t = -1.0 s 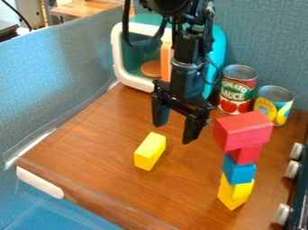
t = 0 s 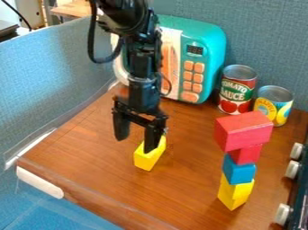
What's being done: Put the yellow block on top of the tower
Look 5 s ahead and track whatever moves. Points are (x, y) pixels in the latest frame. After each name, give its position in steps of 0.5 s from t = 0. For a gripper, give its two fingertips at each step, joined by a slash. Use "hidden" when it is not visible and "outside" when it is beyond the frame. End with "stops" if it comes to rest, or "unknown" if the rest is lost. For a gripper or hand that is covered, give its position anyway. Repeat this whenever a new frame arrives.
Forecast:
long yellow block: (150, 151) (150, 151) (151, 152) (159, 125) (182, 84) (199, 60) (212, 53) (242, 74) (260, 88) (257, 107) (253, 108)
black robot gripper: (121, 139)/(150, 151) (135, 149)/(162, 160) (141, 153)/(161, 163) (147, 126)/(169, 136) (168, 86)/(193, 98) (183, 61)/(209, 75) (195, 54)/(220, 69) (225, 73)/(248, 90) (242, 88)/(266, 105) (239, 107)/(263, 127) (233, 105)/(261, 127)

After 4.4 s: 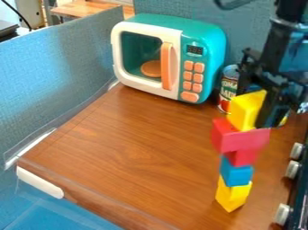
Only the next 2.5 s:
long yellow block: (257, 107) (253, 108) (249, 108) stops
black robot gripper: (240, 108)/(263, 127) (234, 106)/(262, 127) (228, 104)/(260, 127) (210, 92)/(244, 112) (183, 74)/(217, 89) (162, 59)/(196, 70)

